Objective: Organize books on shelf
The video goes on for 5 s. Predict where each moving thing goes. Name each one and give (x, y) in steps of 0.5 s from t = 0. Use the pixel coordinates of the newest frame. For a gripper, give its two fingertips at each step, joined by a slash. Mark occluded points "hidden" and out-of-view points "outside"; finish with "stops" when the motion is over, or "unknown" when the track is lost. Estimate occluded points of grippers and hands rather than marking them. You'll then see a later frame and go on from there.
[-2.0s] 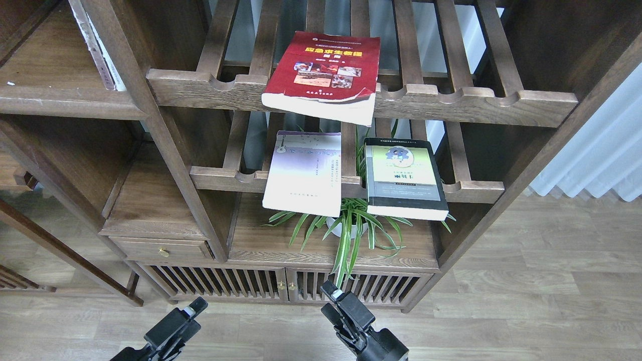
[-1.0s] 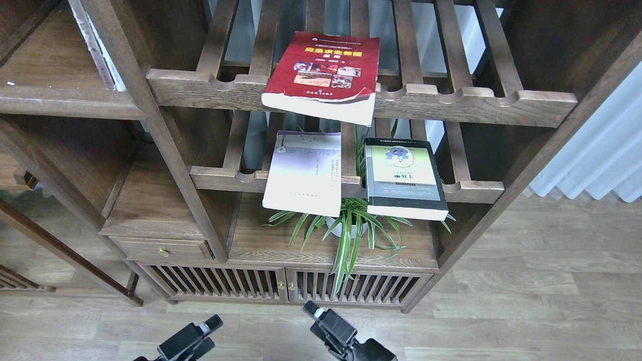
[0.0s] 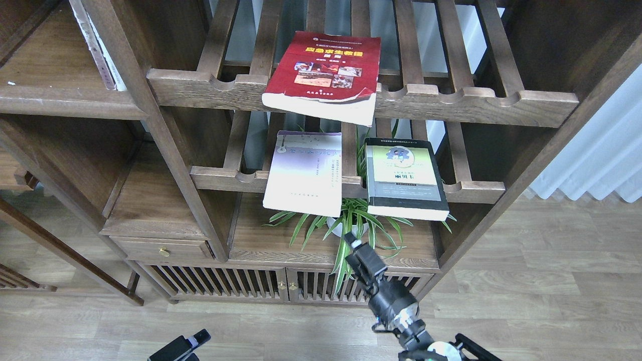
green and black book: (404, 178) (404, 178) (404, 178) (404, 178) (404, 180) (405, 195) (399, 231) (360, 278) (311, 317) (300, 324) (294, 328)
robot's left gripper: (198, 328)/outside (192, 332)/outside (180, 329)/outside (173, 324)/(200, 359) (167, 319)/(195, 353) (164, 316)/(192, 349) (161, 319)/(189, 351) (176, 312)/(206, 343) (221, 313)/(251, 345) (250, 316)/(279, 346) (280, 322)/(290, 333)
robot's right gripper: (364, 236)/(330, 258) (353, 223)/(316, 246) (390, 201)/(350, 215) (407, 193)/(381, 197) (399, 190)/(394, 191) (396, 220)/(394, 221) (389, 270)/(387, 271) (357, 299)/(355, 300) (309, 345)/(307, 347) outside outside

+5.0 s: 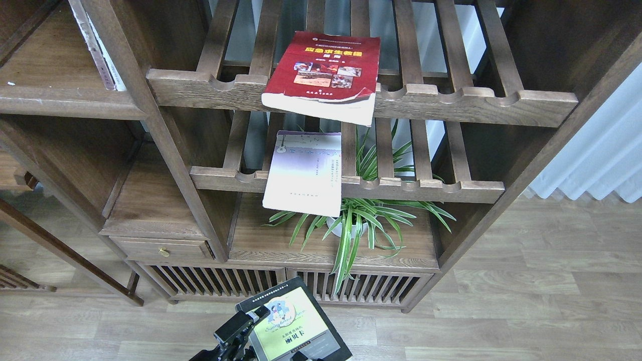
green and black book: (294, 328) (293, 329) (232, 314) (129, 273) (55, 212) (2, 168) hidden hidden hidden (73, 12) (56, 27)
robot's left gripper: (277, 320)/(290, 334) (287, 330)/(290, 332) (225, 306)/(227, 308) (104, 267)/(107, 269) outside outside outside outside outside outside outside
robot's right gripper: outside outside (323, 317)/(290, 349) (334, 307)/(302, 337) (336, 307)/(304, 336) (337, 309)/(305, 338) (337, 308)/(305, 338) (338, 307)/(305, 336) (339, 304)/(306, 333) (338, 302)/(306, 331) (343, 298)/(310, 325)

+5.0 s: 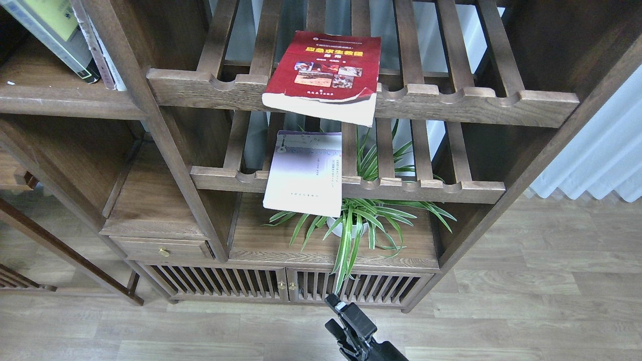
green and black book: (54, 28) (48, 42) (46, 47) stops
pale lavender book: (304, 172) (304, 172) (304, 172) (304, 172) (304, 172) (304, 172) (304, 172) (304, 172) (304, 172) (308, 169) (305, 189)
robot's left gripper: outside outside outside/(28, 101) (7, 146)/(62, 179) (2, 245)/(52, 271) outside/(49, 273) outside/(47, 274) outside/(40, 277) outside/(36, 276) outside/(35, 277) (50, 268)/(96, 290)
robot's right gripper: (344, 298)/(311, 325) (347, 293)/(314, 319) (351, 282)/(317, 305) (356, 253)/(320, 276) (345, 230)/(308, 257) (320, 214)/(286, 246) (330, 203)/(295, 230) (315, 193)/(286, 217) (315, 187)/(303, 196) (317, 185)/(311, 190) (311, 217)/(307, 220)

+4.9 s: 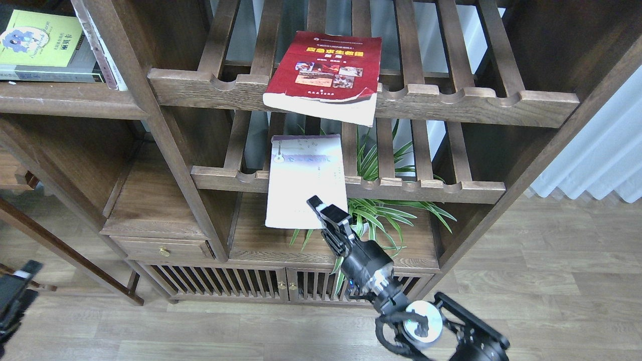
pale lavender book: (307, 182) (289, 241) (278, 271) (265, 291) (260, 297) (264, 293) (153, 234) (41, 175) (7, 136) (1, 48) (14, 7)
robot's left gripper: (39, 266)/(88, 288) (135, 281)/(172, 306) (167, 274)/(203, 300) (211, 274)/(243, 305) (242, 275)/(256, 288) (257, 271)/(259, 272) (162, 231)/(165, 233) (4, 146)/(8, 149) outside outside outside
robot's right gripper: (313, 212)/(308, 215) (297, 269)/(295, 271) (287, 296)/(285, 299) (277, 313)/(275, 316) (274, 317)/(272, 321) (294, 299)/(265, 345) (299, 290)/(269, 334) (302, 295)/(273, 338) stops

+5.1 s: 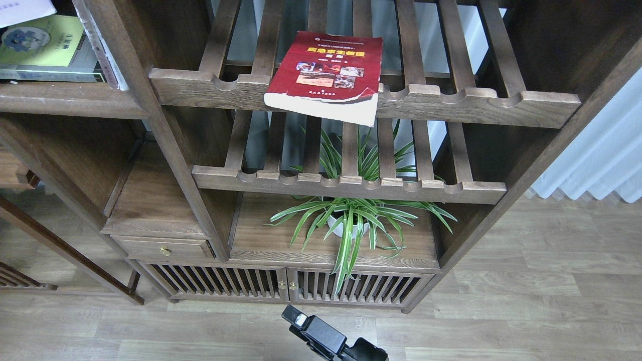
pale lavender book: (16, 4) (33, 2) (45, 17) (48, 31) (54, 22) (60, 13) (68, 20) (60, 26) stops
robot's left gripper: outside outside outside outside outside outside outside outside outside outside outside/(18, 86)
robot's right gripper: (302, 295)/(273, 338) (303, 294)/(274, 337) (303, 294)/(274, 337) (303, 294)/(274, 336) (303, 294)/(274, 336) (304, 292)/(274, 334) (321, 264)/(289, 300) (339, 235)/(303, 266) (341, 231)/(305, 261) (351, 215)/(313, 243) (353, 209)/(314, 236)

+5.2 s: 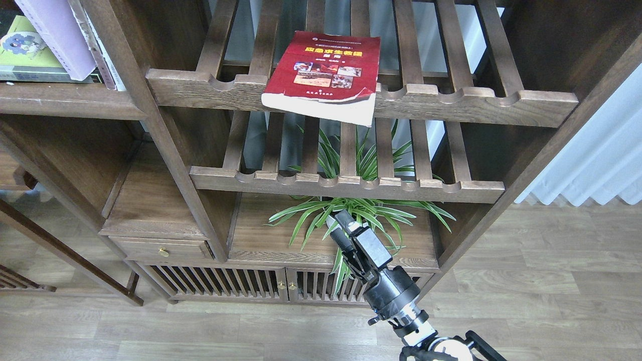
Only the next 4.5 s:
red book: (324, 76) (324, 76) (324, 76) (324, 76) (324, 76) (326, 75) (329, 73) (332, 69) (331, 74) (326, 115)
robot's left gripper: outside/(47, 111) (43, 105)/(94, 148) (30, 165)/(80, 201) (9, 166)/(62, 200) (1, 164)/(56, 197) outside/(50, 195) outside/(50, 193) outside/(49, 192) outside/(47, 192) (4, 179)/(59, 209)
robot's right gripper: (355, 207)/(316, 234) (355, 200)/(315, 228) (345, 152)/(299, 182) (318, 119)/(271, 155) (323, 83)/(272, 121) (338, 66)/(292, 97) (340, 71)/(304, 93) (349, 77)/(328, 88) (341, 93)/(338, 94) (333, 156)/(330, 157)

